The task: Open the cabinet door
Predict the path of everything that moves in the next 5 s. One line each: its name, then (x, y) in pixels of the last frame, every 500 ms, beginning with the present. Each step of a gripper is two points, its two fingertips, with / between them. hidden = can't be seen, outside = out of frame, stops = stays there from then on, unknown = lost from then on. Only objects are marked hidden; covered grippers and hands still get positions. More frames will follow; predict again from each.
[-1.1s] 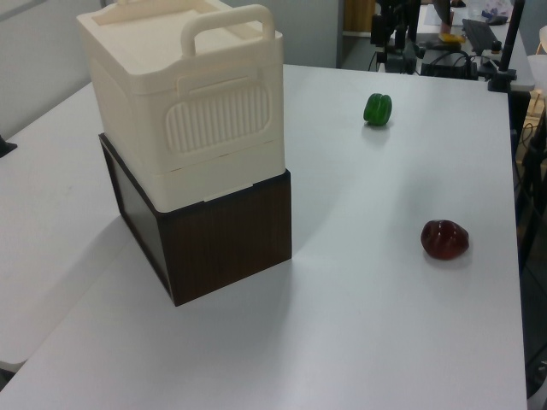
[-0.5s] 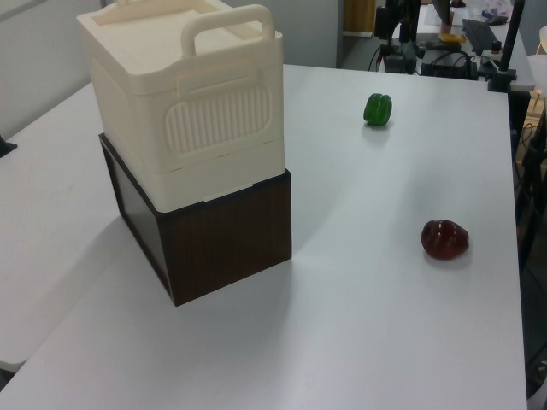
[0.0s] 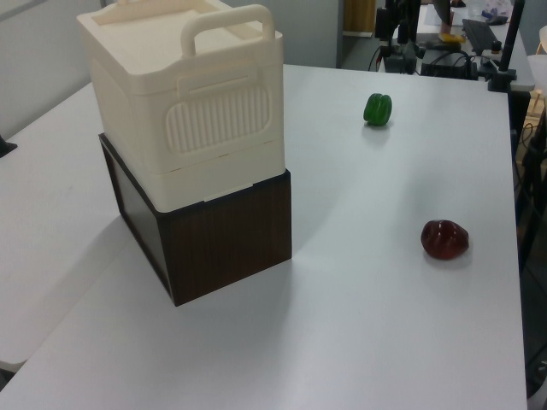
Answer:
gripper: (402, 42)/(386, 55) (399, 45)/(384, 57) (388, 48)/(377, 57) (364, 53)/(370, 63) (327, 61)/(337, 75) (303, 78)/(317, 94) (289, 96)/(298, 107) (279, 103)/(287, 114) (276, 108)/(278, 112) (276, 109)/(278, 112) (297, 101)/(299, 104)

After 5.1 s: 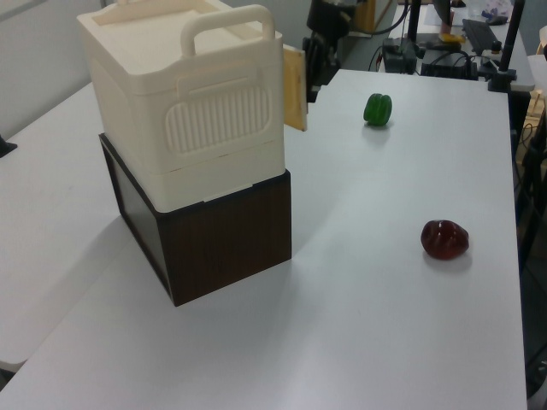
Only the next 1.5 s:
cream cabinet door: (263, 73) (280, 62) (281, 54) (276, 49)
gripper: (305, 97)/(307, 100) (349, 73)/(353, 79) (392, 37)/(384, 49) (406, 30)/(387, 43)

